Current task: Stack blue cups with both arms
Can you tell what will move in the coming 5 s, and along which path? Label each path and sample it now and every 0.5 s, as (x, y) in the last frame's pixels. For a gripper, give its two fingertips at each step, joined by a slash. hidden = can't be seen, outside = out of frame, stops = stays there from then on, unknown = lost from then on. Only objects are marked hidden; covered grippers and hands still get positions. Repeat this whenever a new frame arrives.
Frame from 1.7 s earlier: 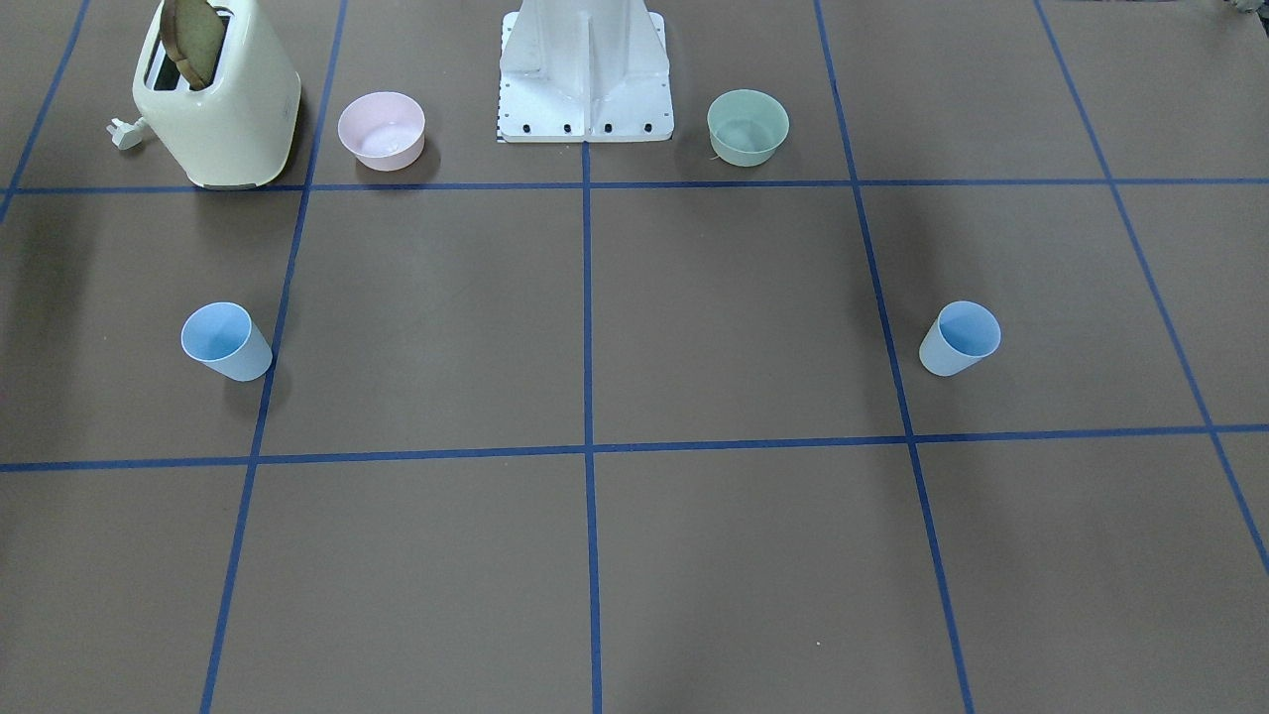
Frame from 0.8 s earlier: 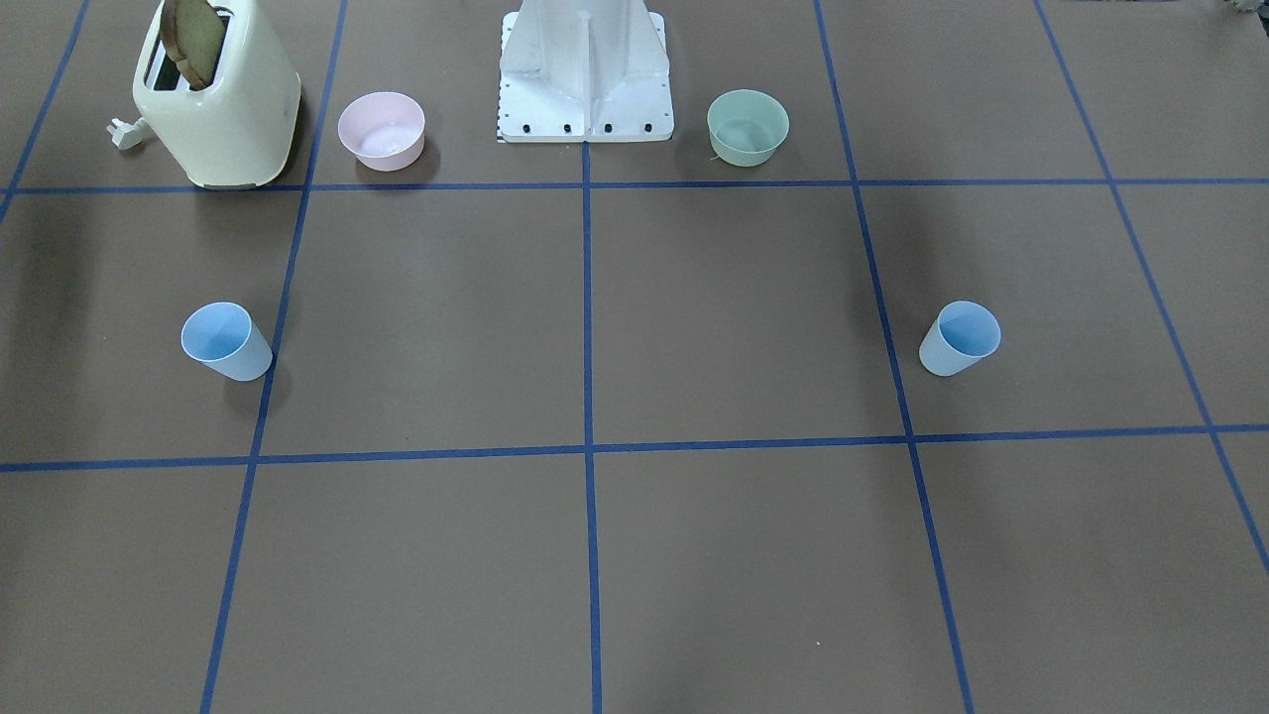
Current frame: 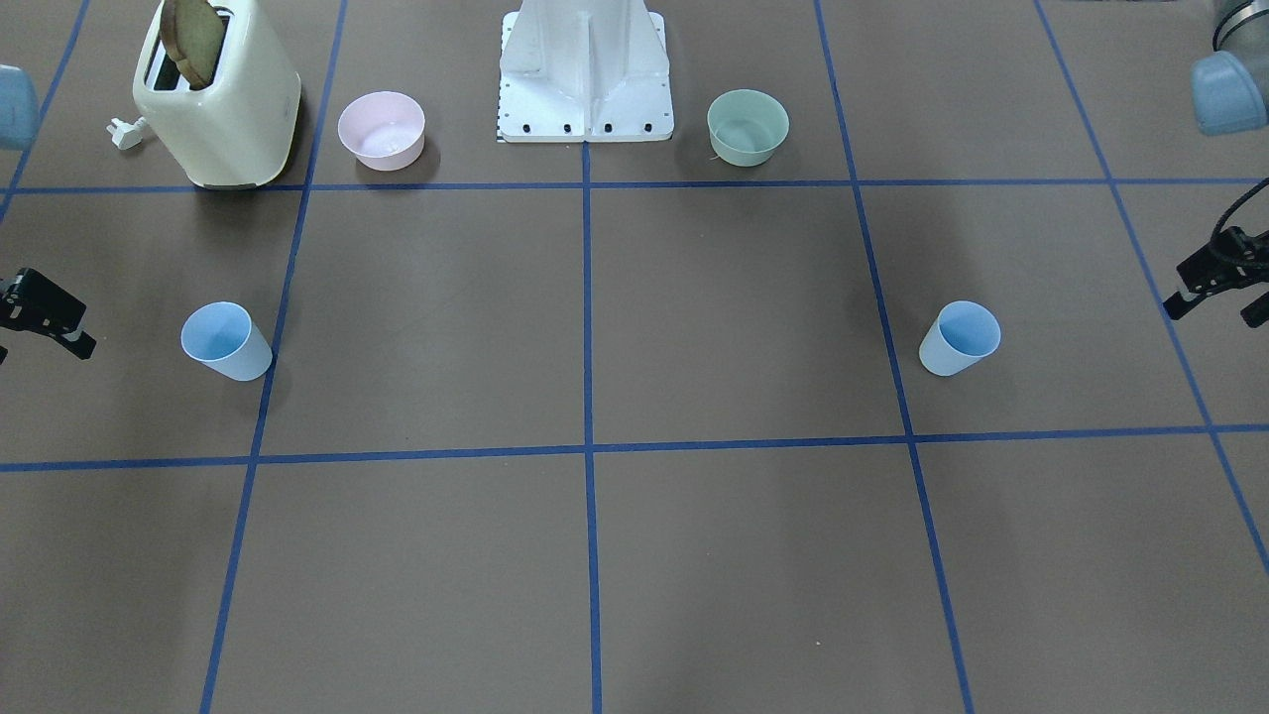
robot's left gripper: (1246, 321)/(1174, 313) (1166, 330)/(1097, 323) (1096, 329)/(1030, 323) (1044, 327)/(980, 322) (1030, 328)/(966, 322) (1029, 329)/(966, 324) (1029, 329)/(965, 325) (1024, 332)/(966, 328) (1009, 336)/(972, 334) (994, 340)/(978, 339) (981, 338)/(980, 337)
robot's right gripper: (88, 353)/(5, 362) (149, 333)/(71, 343) (177, 328)/(99, 338) (182, 326)/(104, 337) (184, 326)/(106, 337) (200, 326)/(122, 337) (211, 322)/(134, 333) stops

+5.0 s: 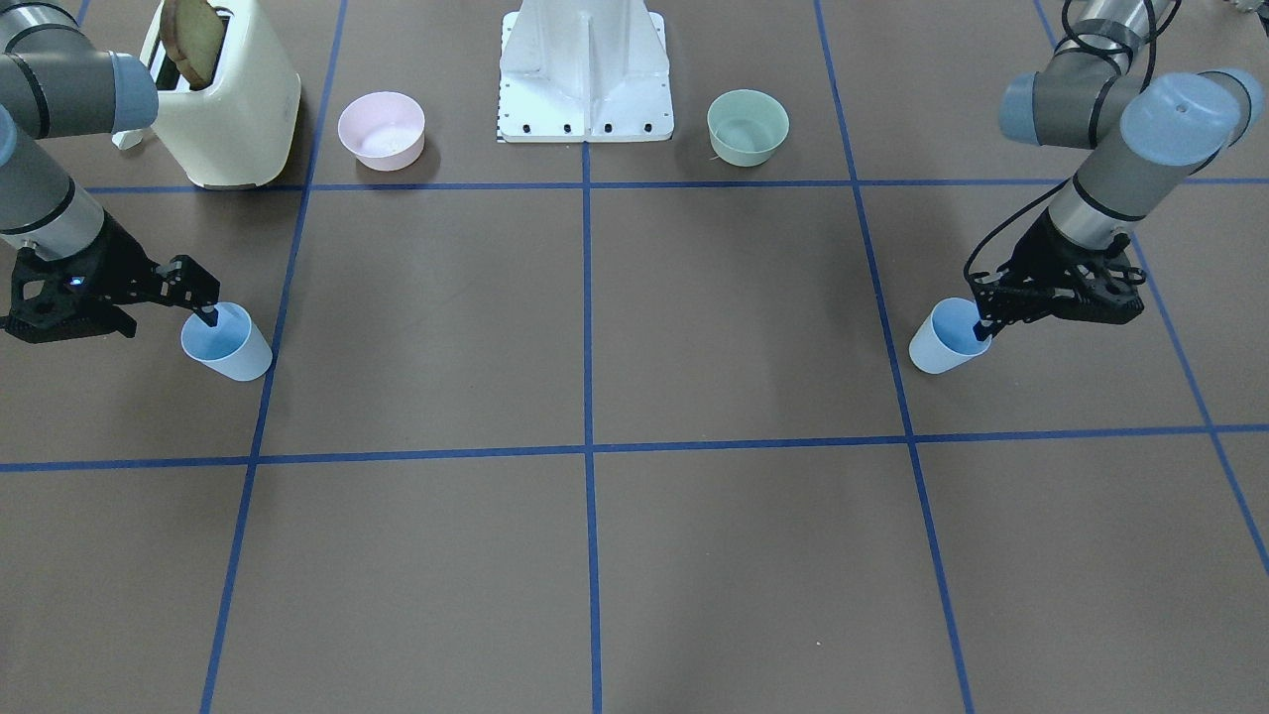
light blue cup: (226, 341) (226, 341) (227, 341) (254, 347) (281, 353) (308, 359) (341, 348) (374, 336) (393, 329) stops
light blue cup: (950, 335) (941, 326) (929, 317) (865, 317) (800, 316) (736, 315) (680, 312) (624, 309) (592, 309) stops
robot's left gripper: (980, 337)/(979, 337) (966, 323)/(964, 323) (963, 320)/(962, 320) (956, 321)/(955, 321) (922, 326)/(921, 326) (770, 316)/(768, 316) (661, 296)/(659, 296) (631, 305)/(629, 305) (622, 305)/(620, 305) stops
robot's right gripper: (213, 321)/(137, 331) (216, 325)/(141, 335) (219, 328)/(149, 338) (211, 345)/(194, 347) (227, 355)/(225, 355) (278, 361)/(276, 361) (328, 338)/(325, 338) (359, 329)/(357, 329) stops

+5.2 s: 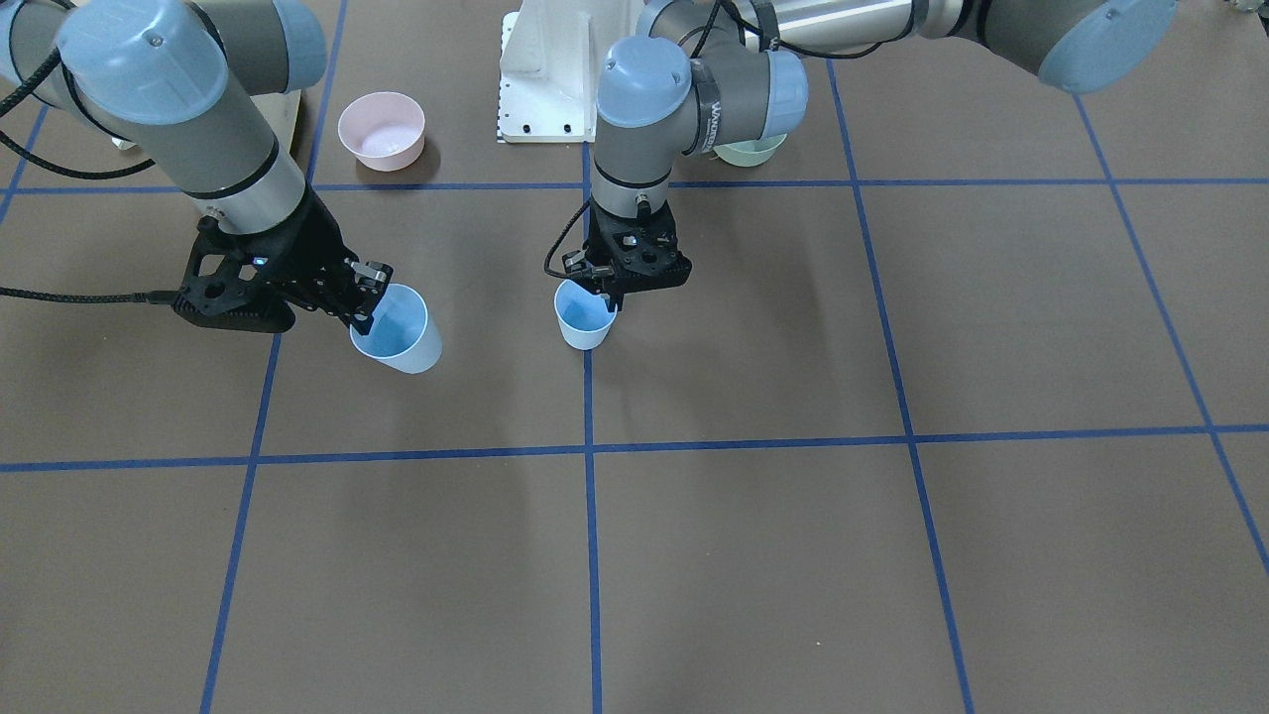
light blue cup: (397, 327) (397, 327) (409, 324) (431, 319) (472, 308) (524, 294) (569, 281) stops
robot's left gripper: (615, 309)/(613, 309) (611, 310)/(608, 310) (628, 299)/(585, 303) (692, 274)/(619, 274) (875, 278)/(798, 270) (1044, 302)/(966, 287) (1099, 311)/(1024, 294) stops
robot's right gripper: (366, 328)/(364, 328) (366, 328)/(364, 328) (366, 328)/(364, 328) (381, 322)/(378, 322) (465, 300)/(462, 300) (520, 288)/(518, 287) (540, 277)/(538, 277) stops

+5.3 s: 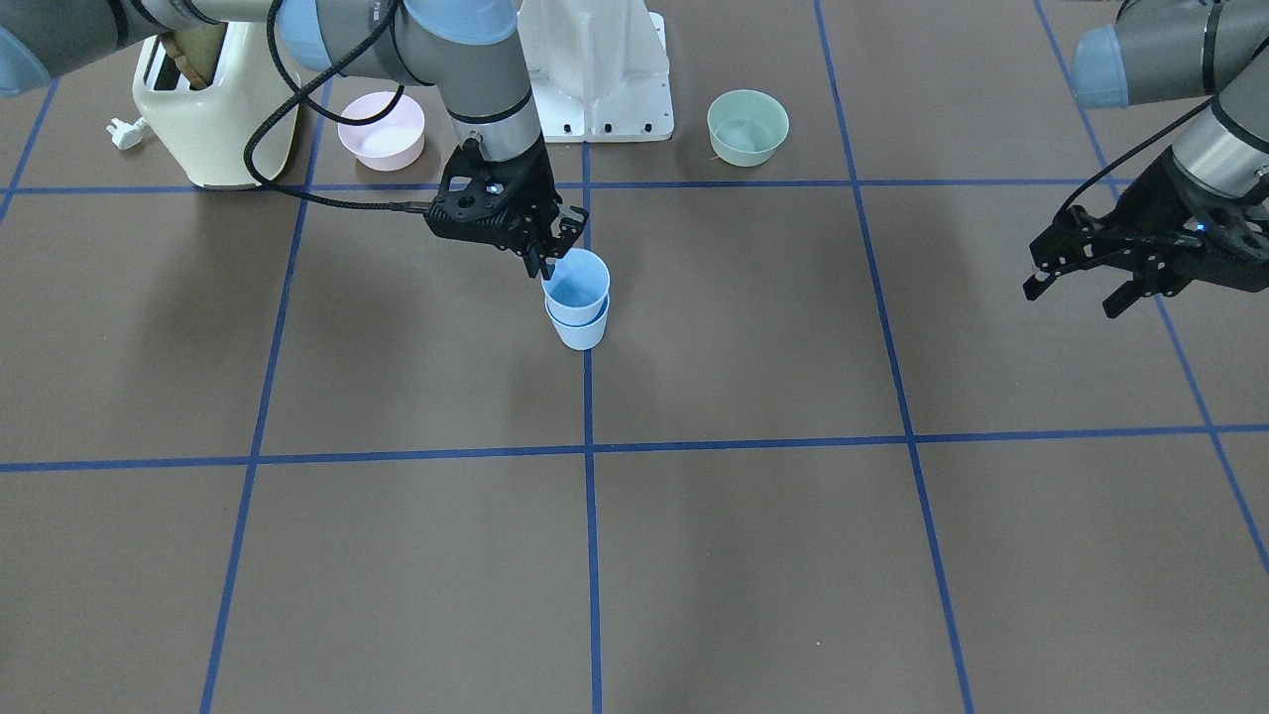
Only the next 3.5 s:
robot's left gripper: (1103, 312)/(1029, 296) (1104, 312)/(1030, 295) (1141, 318)/(1065, 300) (1231, 324)/(1155, 301) outside/(1202, 288) outside/(1231, 279) outside/(1260, 268) outside/(1262, 265)
robot's right gripper: (546, 276)/(535, 274) (562, 282)/(504, 274) (481, 329)/(401, 325) (296, 378)/(205, 384) (48, 389)/outside outside outside outside

